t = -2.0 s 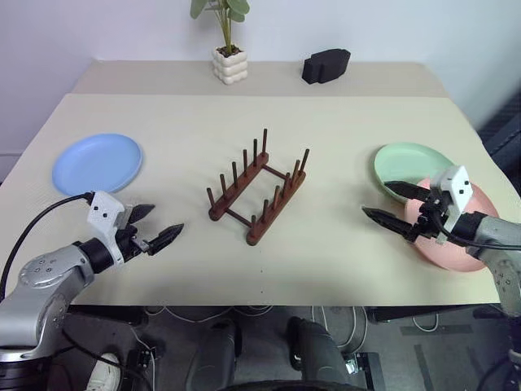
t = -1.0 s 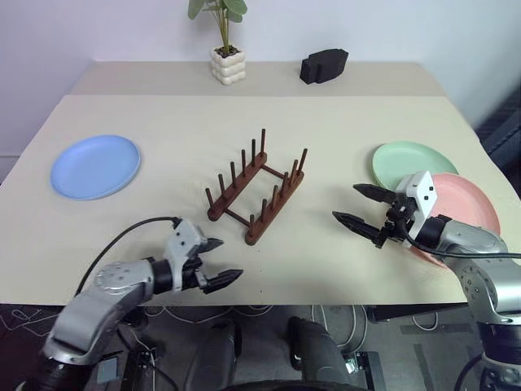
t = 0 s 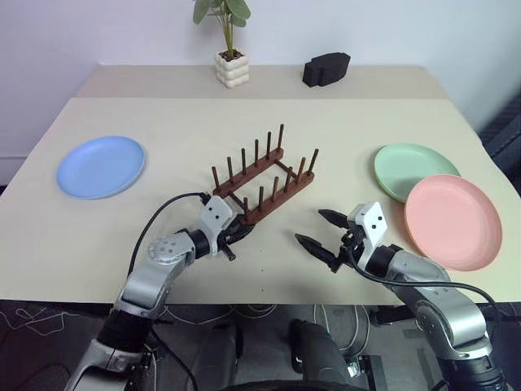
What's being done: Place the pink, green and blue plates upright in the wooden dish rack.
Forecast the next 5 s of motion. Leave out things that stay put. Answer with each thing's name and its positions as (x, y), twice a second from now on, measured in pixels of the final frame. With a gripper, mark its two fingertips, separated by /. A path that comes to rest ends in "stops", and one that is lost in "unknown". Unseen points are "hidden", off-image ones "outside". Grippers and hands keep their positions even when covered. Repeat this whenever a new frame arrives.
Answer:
wooden dish rack: (264, 180) (299, 183) (306, 183) (306, 183) (309, 179) (308, 172) (313, 171) stops
pink plate: (452, 222) (452, 222) (452, 222) (452, 222) (452, 222) (452, 222) (452, 222) (452, 222) (455, 218) (462, 119) (374, 103)
left gripper: (246, 216)/(256, 225) (266, 208)/(273, 219) (265, 195)/(274, 223) (246, 231)/(249, 239) (278, 218)/(282, 225) (267, 201)/(272, 207) (289, 227)/(293, 235) (309, 237)/(313, 246) (301, 229)/(304, 237) (306, 228)/(309, 237) (298, 223)/(302, 232)
right gripper: (295, 234)/(317, 210) (289, 238)/(313, 216) (287, 237)/(313, 216) (324, 223)/(327, 220) (334, 206)/(338, 204) (330, 203)/(334, 200) (360, 220)/(390, 201) (388, 238)/(423, 223) (409, 231)/(416, 224) (417, 151)/(427, 146) (360, 115)/(372, 113)

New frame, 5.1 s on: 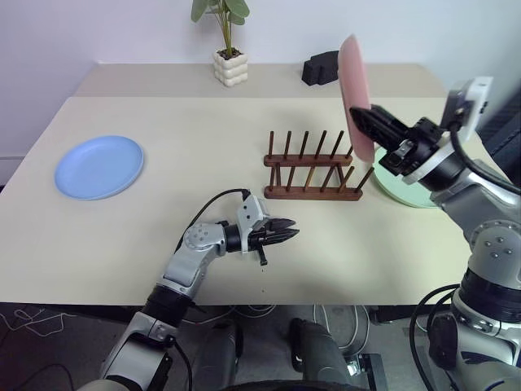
pink plate: (357, 99) (355, 111) (360, 114) (365, 122) (367, 143) stops
green plate: (418, 175) (418, 175) (418, 175) (418, 175) (418, 175) (416, 174) (424, 173) (399, 143) (347, 91) (322, 76) (328, 108)
left gripper: (296, 222)/(300, 231) (295, 221)/(299, 229) (293, 219)/(298, 228) (292, 218)/(296, 227) (292, 219)/(296, 228) (291, 219)/(295, 228) (288, 218)/(292, 226) stops
right gripper: (349, 108)/(361, 106) (347, 117)/(364, 113) (352, 118)/(374, 112) (362, 118)/(390, 111) (399, 122)/(434, 115) (405, 178)/(440, 163) (398, 201)/(415, 189) (377, 163)/(386, 159) (333, 111)/(344, 107) (314, 85)/(327, 83) (326, 99)/(338, 100)

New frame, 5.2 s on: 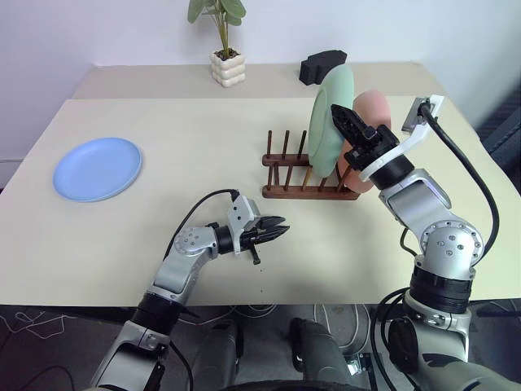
green plate: (331, 121) (325, 134) (323, 141) (318, 139) (325, 141) (325, 141) (325, 141) (322, 140) stops
blue plate: (99, 167) (99, 167) (96, 168) (93, 169) (93, 169) (103, 166) (164, 105) (228, 66) (249, 70) (242, 74) (239, 53)
left gripper: (286, 219)/(290, 226) (282, 211)/(287, 219) (258, 193)/(267, 202) (181, 143)/(214, 156) (50, 169)/(62, 176) (63, 173)/(69, 178) (117, 102)/(121, 107) (176, 45)/(180, 50) (180, 39)/(191, 38) (132, 36)/(161, 19) (125, 91)/(163, 86)
right gripper: (331, 105)/(342, 107) (327, 103)/(340, 105) (329, 104)/(354, 94) (300, 132)/(331, 87) (247, 168)/(265, 121) (248, 168)/(266, 122) (253, 166)/(270, 120) (257, 160)/(268, 116) (252, 158)/(257, 123) (246, 150)/(245, 134) (232, 112)/(241, 104)

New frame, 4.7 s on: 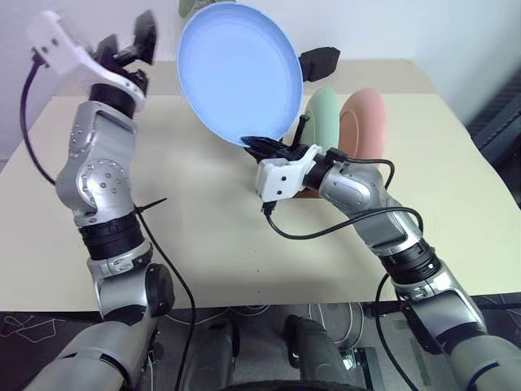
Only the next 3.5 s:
blue plate: (239, 75) (239, 39) (268, 81) (276, 104) (279, 132) (279, 143) (281, 142) (283, 140)
left gripper: (113, 34)/(149, 11) (133, 129)/(173, 136) (197, 167)/(224, 186) (215, 180)/(239, 203) (220, 184)/(243, 208) (216, 184)/(240, 207) (209, 182)/(234, 203) (202, 180)/(227, 200)
right gripper: (243, 147)/(240, 138) (224, 88)/(242, 81) (256, 100)/(270, 98) (267, 108)/(280, 108) (273, 106)/(285, 107) (298, 124)/(315, 120) (343, 159)/(366, 144) (387, 193)/(417, 169)

